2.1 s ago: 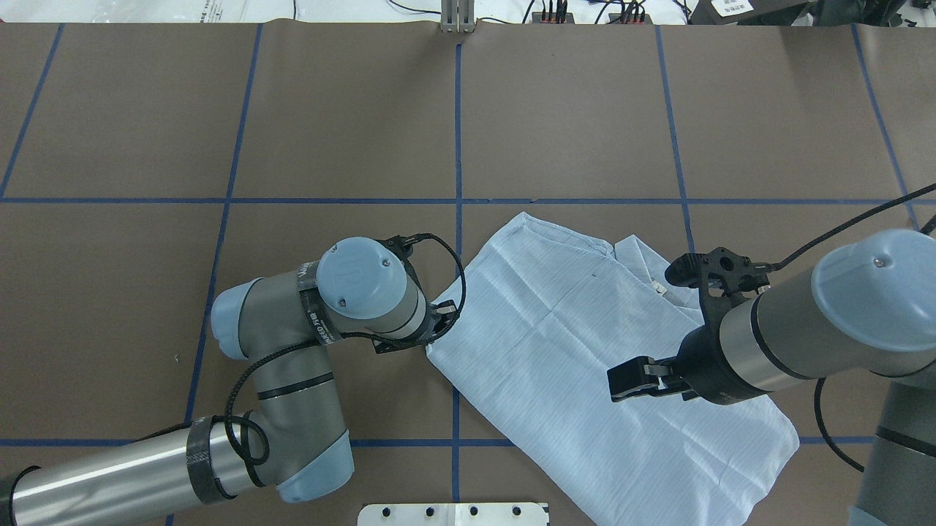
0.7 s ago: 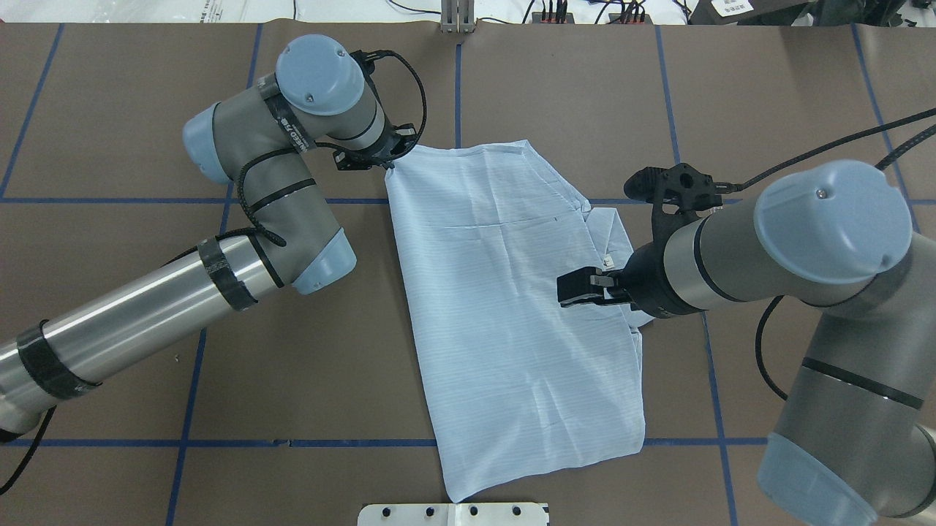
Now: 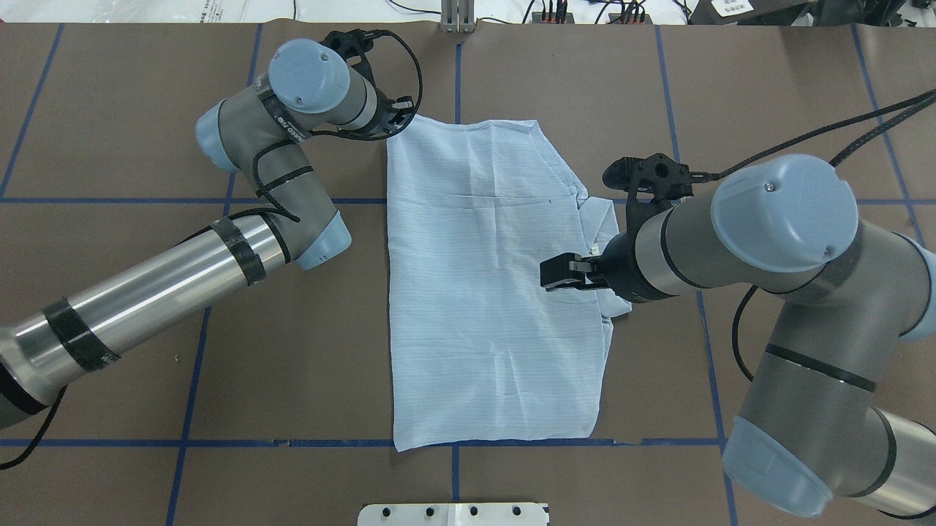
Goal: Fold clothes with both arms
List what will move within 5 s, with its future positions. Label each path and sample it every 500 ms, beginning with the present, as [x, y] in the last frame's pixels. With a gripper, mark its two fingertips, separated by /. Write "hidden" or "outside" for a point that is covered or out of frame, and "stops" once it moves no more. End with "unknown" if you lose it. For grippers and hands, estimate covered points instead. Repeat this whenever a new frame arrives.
robot's left gripper: [391, 127]/[392, 127] [370, 116]/[409, 106] [343, 143]/[394, 128] [332, 261]/[384, 239] [376, 381]/[426, 355] [385, 437]/[433, 413] [388, 442]/[430, 421] [394, 441]/[428, 424] [404, 437]/[422, 428] [417, 421]/[417, 421] [418, 412]/[419, 412]
robot's right gripper: [550, 284]/[613, 287] [549, 284]/[612, 287] [551, 295]/[614, 297] [547, 310]/[609, 311] [545, 312]/[608, 313] [545, 313]/[607, 314] [544, 313]/[607, 313] [545, 313]/[607, 313] [545, 313]/[607, 314] [544, 317]/[606, 319] [531, 348]/[593, 361]

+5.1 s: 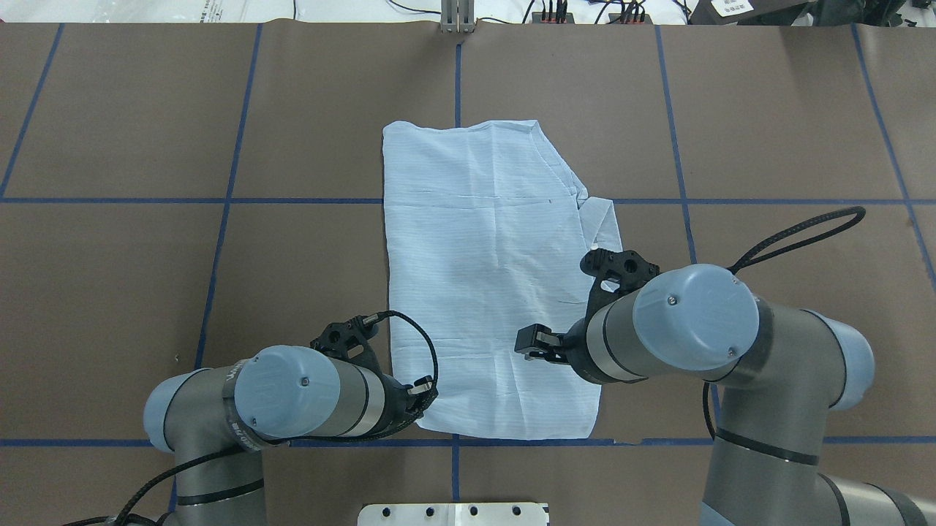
light blue shirt: [497, 281] [497, 281] [497, 281] [497, 281] [497, 281] [497, 281] [497, 281] [497, 279] [494, 280] [490, 307] [487, 321]
robot's left gripper: [418, 410]/[418, 410] [417, 408]/[417, 408] [416, 406]/[416, 405] [415, 405]/[416, 405] [415, 404]/[416, 404] [415, 404]/[415, 403] [415, 403]/[415, 402] [413, 394]/[414, 393] [407, 399]/[408, 399] [386, 434]/[387, 433] [370, 442]/[370, 442]
robot's right gripper: [530, 354]/[591, 370] [531, 377]/[586, 404] [539, 388]/[592, 415] [539, 405]/[593, 430] [539, 409]/[593, 434] [540, 411]/[591, 434] [551, 418]/[574, 429] [553, 418]/[554, 418] [545, 398]/[546, 399] [534, 440]/[535, 441] [539, 426]/[540, 426]

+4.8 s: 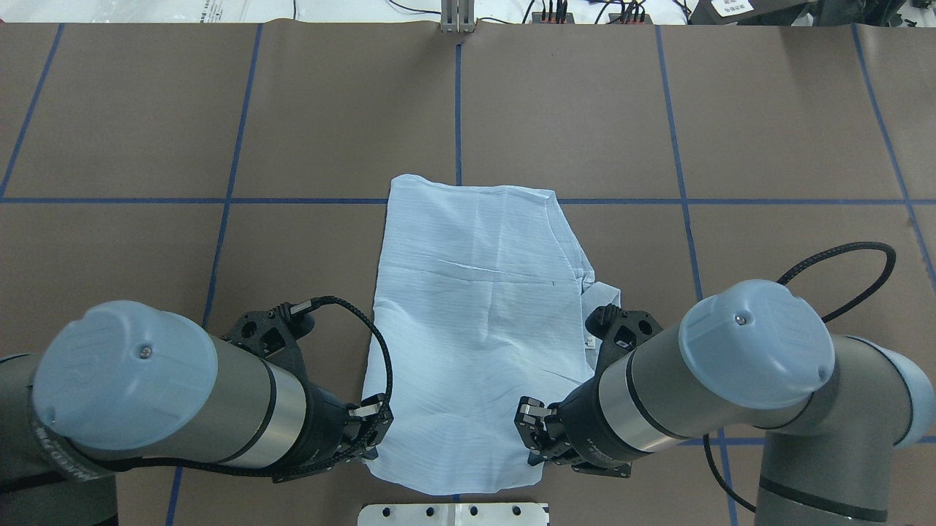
light blue shirt: [487, 333] [488, 302] [490, 291] [491, 279] [491, 273] stops
robot's left gripper: [369, 449]/[370, 449] [387, 365]/[387, 365] [385, 241]/[385, 241] [391, 196]/[391, 196] [393, 189]/[393, 189] [394, 190]/[394, 190] [375, 195]/[413, 178] [331, 186]/[384, 167] [264, 170]/[321, 161] [248, 163]/[305, 154] [241, 165]/[298, 155]
robot's right gripper: [534, 453]/[535, 454] [557, 352]/[558, 353] [552, 289]/[553, 289] [549, 247]/[550, 248] [537, 214]/[538, 215] [533, 210]/[534, 210] [516, 194]/[544, 206] [497, 193]/[549, 211] [463, 229]/[516, 235] [444, 219]/[495, 217] [461, 185]/[510, 180]

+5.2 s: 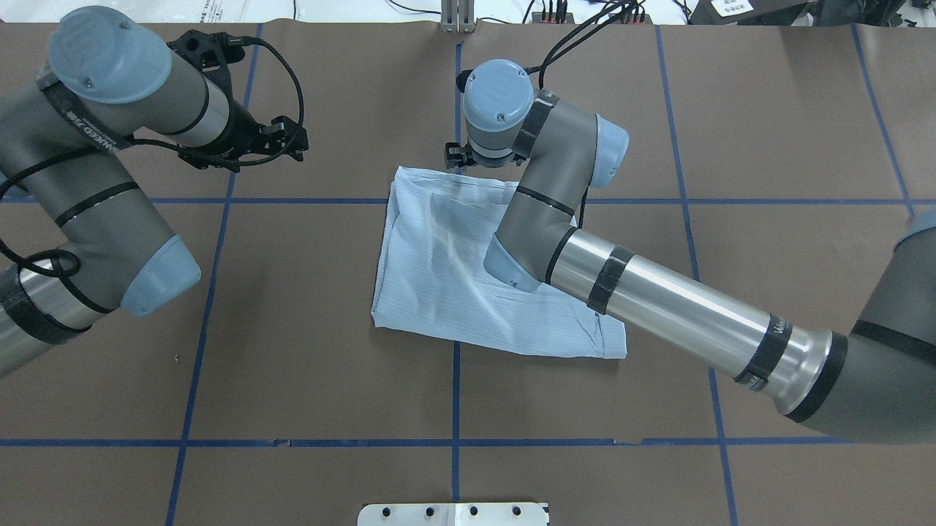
robot's left gripper: [241, 165]/[298, 156] [222, 155]/[280, 147] [96, 139]/[159, 143] outside outside outside outside outside stops
robot's right gripper: [469, 160]/[518, 154] [511, 124]/[561, 120] [657, 110]/[707, 98] [819, 144]/[868, 124] outside outside outside outside outside stops

